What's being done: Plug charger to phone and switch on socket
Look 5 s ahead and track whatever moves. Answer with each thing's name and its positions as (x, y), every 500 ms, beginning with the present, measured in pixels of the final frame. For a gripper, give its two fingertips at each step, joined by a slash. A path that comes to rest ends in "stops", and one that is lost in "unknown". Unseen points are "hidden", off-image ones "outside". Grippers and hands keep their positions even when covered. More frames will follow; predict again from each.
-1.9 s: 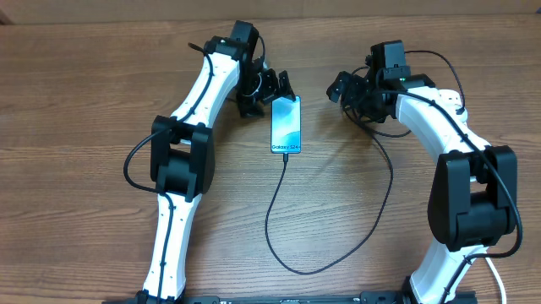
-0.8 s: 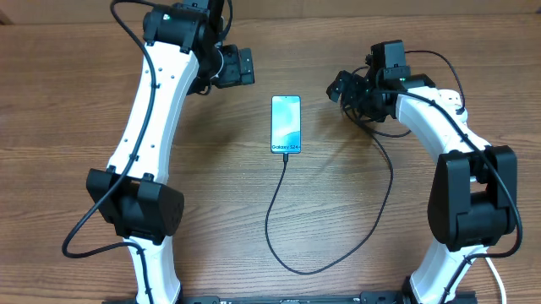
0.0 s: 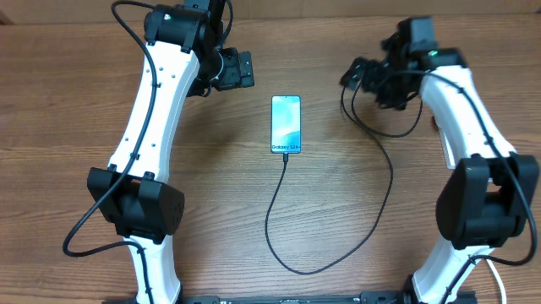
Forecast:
robot's right gripper: (345, 82)/(377, 97) (432, 71)/(464, 92) (486, 83)/(516, 107) (459, 95)/(487, 114) (453, 101)/(479, 117) (446, 105)/(471, 122) (438, 106)/(463, 122) (439, 106)/(465, 121) (439, 108)/(465, 124) (438, 108)/(464, 123) (436, 106)/(461, 121)

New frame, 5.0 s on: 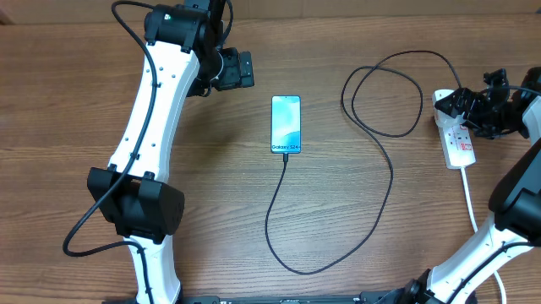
robot's right gripper: (436, 106)/(461, 121) (437, 105)/(462, 121) (438, 105)/(463, 122) (439, 108)/(464, 125) (438, 109)/(464, 126) (437, 109)/(463, 126) (434, 110)/(461, 126) (432, 109)/(460, 125) (451, 103)/(478, 124) (478, 77)/(515, 97) (477, 78)/(514, 98)

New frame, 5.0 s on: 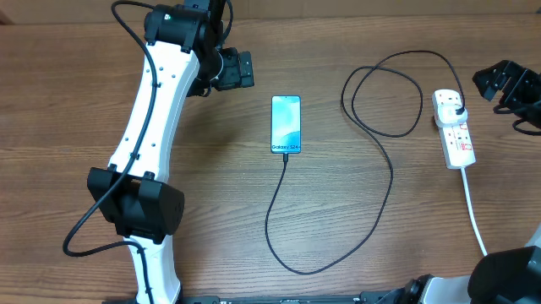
robot's left gripper: (204, 91)/(247, 83) (204, 91)/(247, 83) (207, 75)/(250, 67) (213, 72)/(257, 67) (209, 74)/(253, 68) (193, 115)/(236, 110) (174, 129)/(219, 125) (145, 148)/(191, 143) (133, 163)/(180, 160) (136, 172)/(182, 168) (140, 182)/(184, 176)

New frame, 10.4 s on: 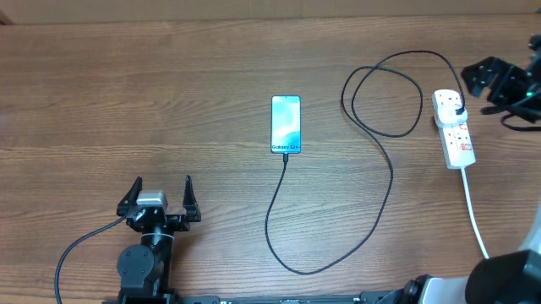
robot's right gripper: (462, 73)/(500, 89) (419, 89)/(462, 90) (394, 129)/(440, 119) (394, 150)/(443, 137) (392, 161)/(439, 152) (391, 171)/(435, 167) stops

